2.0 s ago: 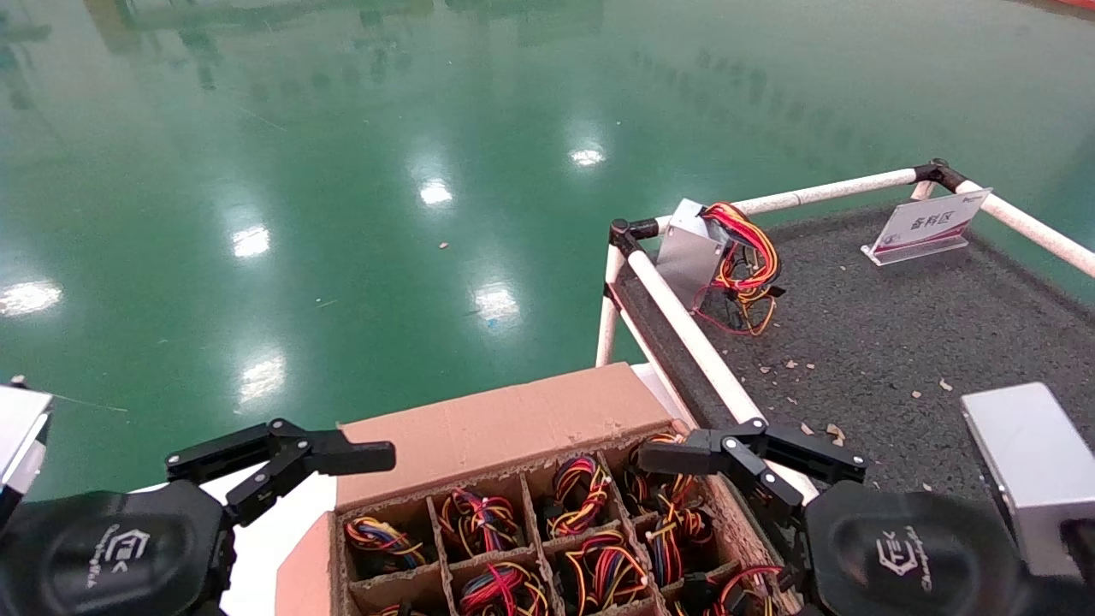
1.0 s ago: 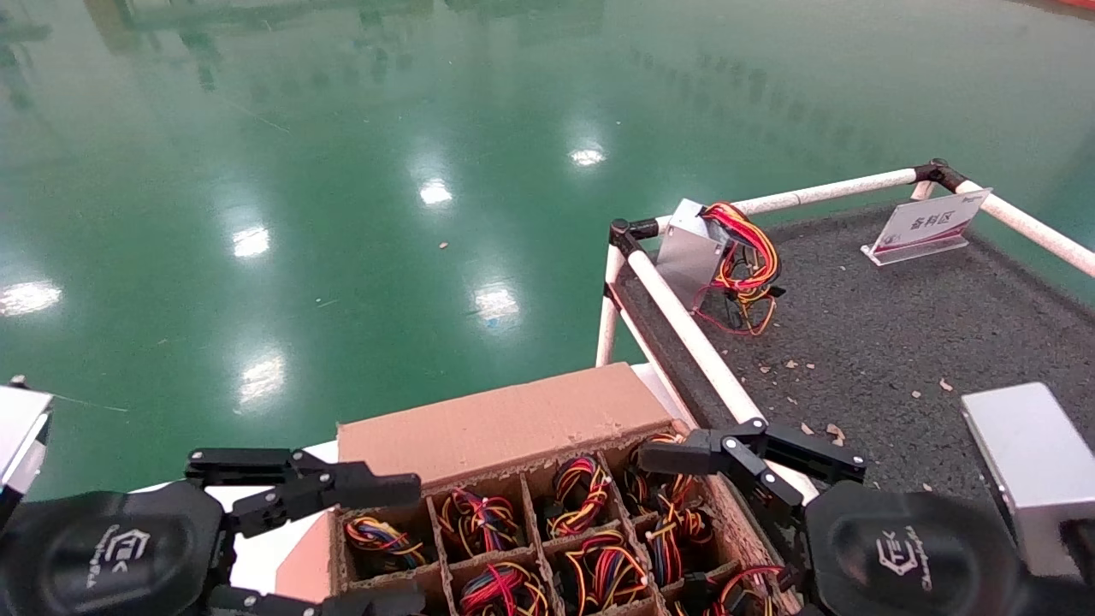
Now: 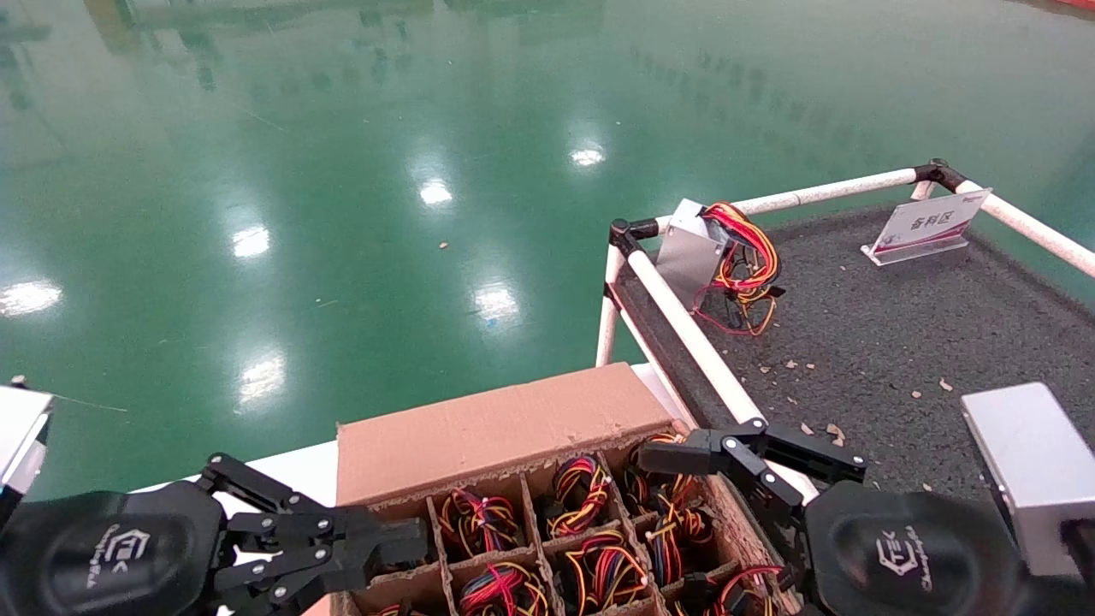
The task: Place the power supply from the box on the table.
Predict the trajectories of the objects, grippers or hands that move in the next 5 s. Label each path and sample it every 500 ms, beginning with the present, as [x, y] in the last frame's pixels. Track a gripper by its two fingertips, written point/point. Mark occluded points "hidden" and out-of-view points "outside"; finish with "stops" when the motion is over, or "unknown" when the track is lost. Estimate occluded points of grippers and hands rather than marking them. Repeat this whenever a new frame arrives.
silver power supply with coloured cables: [722, 601] [722, 601] [722, 601] [722, 601] [722, 601] [722, 601] [721, 602] [719, 603] [717, 589] [714, 565] [714, 386]
robot's left gripper: [336, 548]/[337, 540] [335, 557]/[337, 531] [325, 591]/[332, 505] outside/[318, 481] outside/[311, 474] stops
robot's right gripper: outside/[643, 503] outside/[678, 533] outside/[726, 598] outside outside/[739, 609] outside/[729, 599] outside/[724, 614] outside [705, 579]/[706, 574] [717, 455]/[719, 451] [771, 239]/[773, 236]

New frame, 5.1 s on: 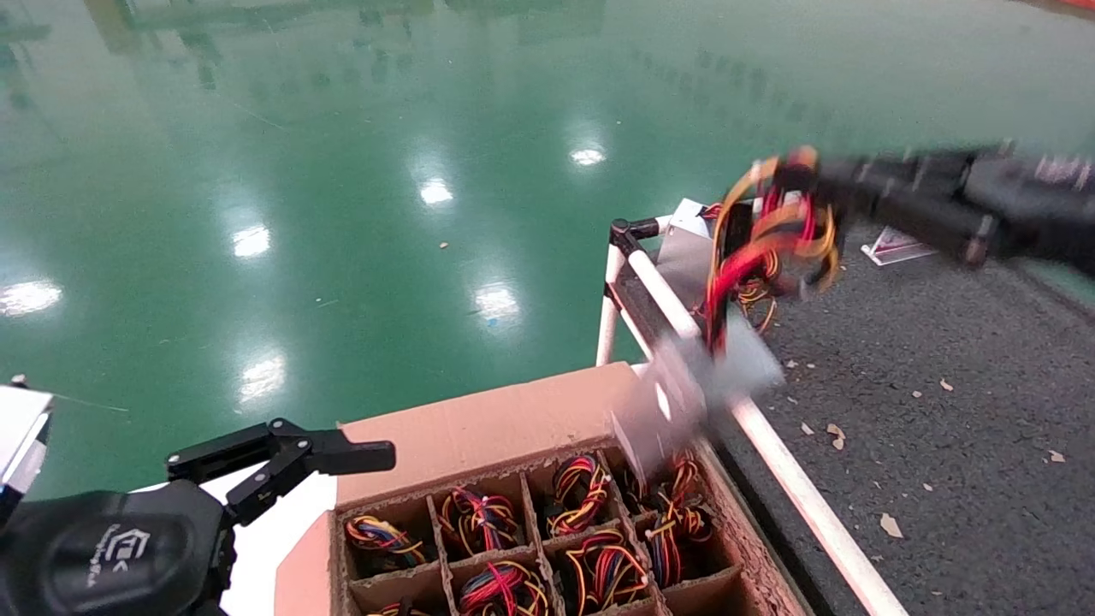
silver power supply with coloured cables: [714, 351] [780, 241] [820, 283] [805, 289] [803, 301] [814, 293] [820, 292] [796, 299] [758, 282] [750, 283] [743, 284]
robot's right gripper: [787, 194]/[789, 192] [869, 103]/[872, 101] [901, 142]/[903, 140] [873, 163]/[875, 161] [866, 158]/[869, 156] [891, 149]/[894, 148] [884, 175]/[887, 174] [845, 173]/[848, 172] [795, 157]/[798, 156] [770, 166]/[773, 166] [769, 197]/[771, 196]

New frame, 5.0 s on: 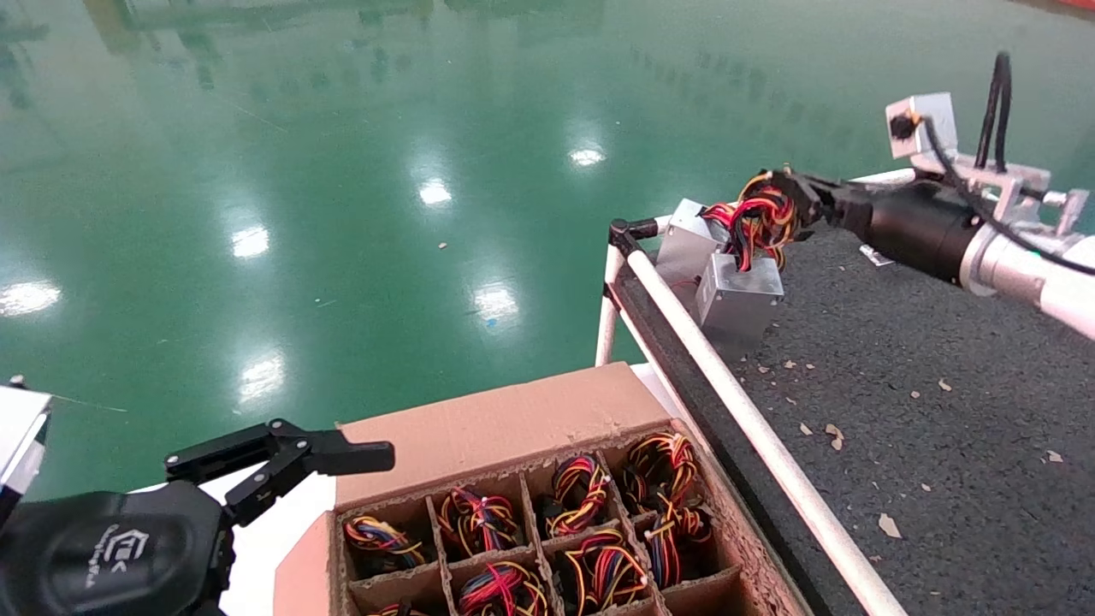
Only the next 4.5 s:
robot's right gripper: [769, 197]/[771, 196] [768, 208]/[774, 206] [760, 194]/[783, 188] [744, 184]/[789, 172] [722, 206]/[771, 182] [690, 272]/[733, 227] [652, 431]/[679, 342] outside/[639, 517] outside/[640, 513] outside/[641, 502]

